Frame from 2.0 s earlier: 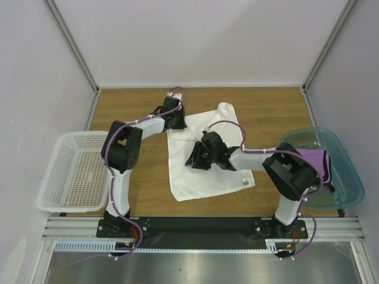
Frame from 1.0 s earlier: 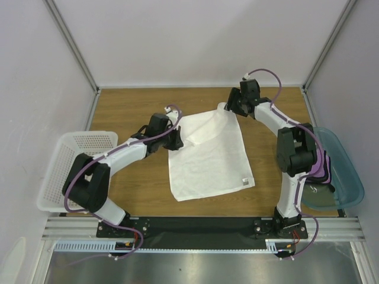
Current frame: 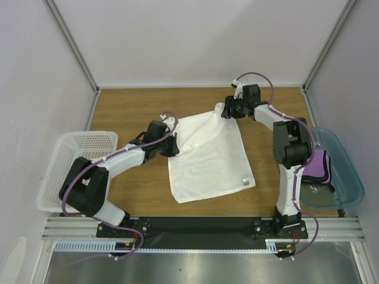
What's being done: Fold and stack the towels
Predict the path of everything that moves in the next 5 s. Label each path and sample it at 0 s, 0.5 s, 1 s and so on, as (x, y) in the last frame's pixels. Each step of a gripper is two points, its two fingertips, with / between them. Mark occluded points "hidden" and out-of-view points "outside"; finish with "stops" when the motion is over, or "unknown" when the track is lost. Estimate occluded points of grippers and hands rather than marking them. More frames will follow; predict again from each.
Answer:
white towel: (209, 158) (209, 158) (208, 159) (207, 161) (208, 165) (212, 171) (212, 175) (213, 177) (214, 178) (215, 180) (216, 183)
robot's left gripper: (179, 152)/(179, 152) (177, 152)/(177, 152) (173, 148)/(173, 148) (169, 157)/(169, 157) (169, 167)/(169, 167) (174, 179)/(174, 179) (176, 186)/(176, 186) (174, 193)/(174, 193) (174, 192)/(174, 192) (177, 196)/(177, 196) (175, 203)/(177, 204)
robot's right gripper: (222, 116)/(230, 115) (222, 112)/(222, 112) (233, 108)/(233, 108) (244, 141)/(244, 141) (250, 152)/(250, 152) (254, 159)/(254, 159) (256, 171)/(256, 171) (256, 181)/(256, 181) (257, 175)/(257, 175) (259, 181)/(259, 181) (257, 190)/(260, 191)

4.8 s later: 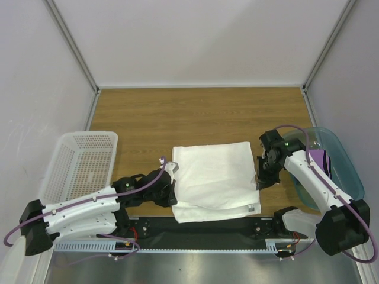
white towel: (216, 182) (216, 184) (216, 184) (213, 178) (209, 157) (209, 151) stops
robot's left gripper: (176, 202)/(176, 202) (167, 185)/(183, 189) (179, 164)/(183, 164) (179, 161)/(181, 161) (175, 139)/(177, 138) (172, 129)/(178, 128) (164, 172)/(173, 169) (166, 175)/(175, 171) (166, 176)/(175, 172) (166, 176)/(175, 173) (164, 174)/(172, 171)
robot's right gripper: (258, 188)/(258, 188) (249, 175)/(263, 177) (239, 162)/(246, 164) (238, 160)/(243, 162) (232, 136)/(237, 137) (234, 125)/(248, 129) (243, 153)/(259, 159) (237, 153)/(249, 159) (238, 162)/(248, 168) (244, 171)/(252, 175) (252, 177)/(254, 179)

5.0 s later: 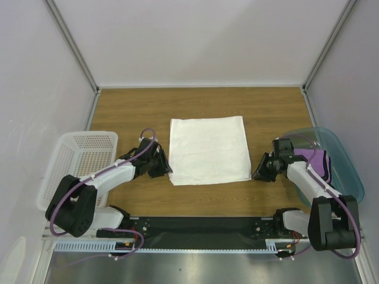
robot's left gripper: (164, 174)/(172, 171) (167, 175)/(171, 173) (169, 177)/(174, 175) (172, 177)/(173, 176) (169, 177)/(171, 176) (169, 178)/(174, 176) (167, 183)/(177, 179) (171, 183)/(178, 179) (163, 175)/(164, 175) (165, 179)/(169, 177) (167, 180)/(170, 179)
robot's right gripper: (252, 177)/(254, 178) (247, 164)/(249, 165) (247, 172)/(249, 173) stops

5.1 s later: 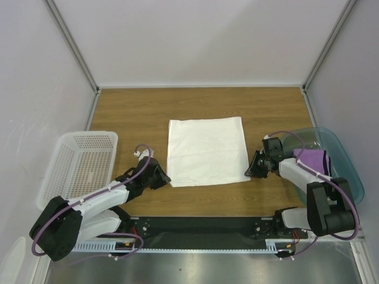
white towel: (207, 153) (208, 154) (208, 155) (206, 157) (204, 160) stops
robot's left gripper: (168, 180)/(170, 179) (168, 178)/(168, 178) (171, 175)/(171, 175) (169, 182)/(169, 182) (168, 194)/(168, 194) (153, 178)/(167, 173) (163, 135)/(168, 133) (172, 127)/(172, 127) (169, 126)/(170, 126) (167, 118)/(168, 117) (160, 142)/(173, 138)
robot's right gripper: (246, 174)/(246, 174) (246, 174)/(247, 174) (247, 177)/(248, 177) (247, 177)/(248, 177) (247, 177)/(247, 177) (245, 178)/(251, 182) (239, 133)/(248, 138) (233, 127)/(237, 129) (237, 127)/(240, 129) (241, 126)/(244, 128) (244, 138)/(256, 145)

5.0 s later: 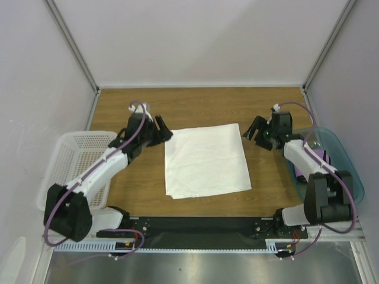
white towel: (206, 162) (206, 162) (206, 162) (206, 162) (204, 162) (203, 162) (202, 163) (202, 163) (202, 163) (201, 161) (200, 153)
robot's left gripper: (159, 138)/(171, 133) (159, 182)/(171, 176) (165, 196)/(175, 190) (170, 194)/(174, 191) (169, 192)/(169, 192) (167, 191)/(167, 191) (166, 191)/(166, 191) (166, 191)/(166, 191) (166, 191)/(166, 191) (165, 188)/(165, 188) (161, 173)/(161, 173)
robot's right gripper: (243, 136)/(256, 143) (247, 165)/(260, 173) (246, 175)/(258, 183) (244, 179)/(255, 186) (243, 182)/(252, 188) (241, 187)/(247, 191) (238, 188)/(246, 193) (236, 190)/(243, 194) (235, 190)/(241, 195) (238, 189)/(240, 190) (236, 169)/(237, 169)

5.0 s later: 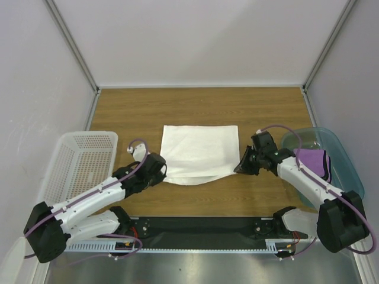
white towel: (200, 153) (200, 145) (198, 141) (198, 140) (198, 140) (198, 139) stops
robot's left gripper: (162, 174)/(162, 174) (162, 150)/(162, 150) (164, 136)/(164, 136) (166, 132)/(166, 132) (167, 128)/(167, 128) (168, 131)/(168, 131) (159, 126)/(171, 121) (167, 134)/(180, 126) (177, 136)/(187, 127) (181, 127)/(190, 116) (180, 116)/(189, 104)
robot's right gripper: (236, 171)/(236, 171) (234, 146)/(235, 147) (234, 136)/(234, 136) (235, 135)/(235, 135) (235, 133)/(235, 133) (234, 131)/(234, 131) (232, 123)/(237, 127) (215, 128)/(223, 133) (213, 127)/(220, 134) (218, 123)/(225, 130) (221, 121)/(229, 127)

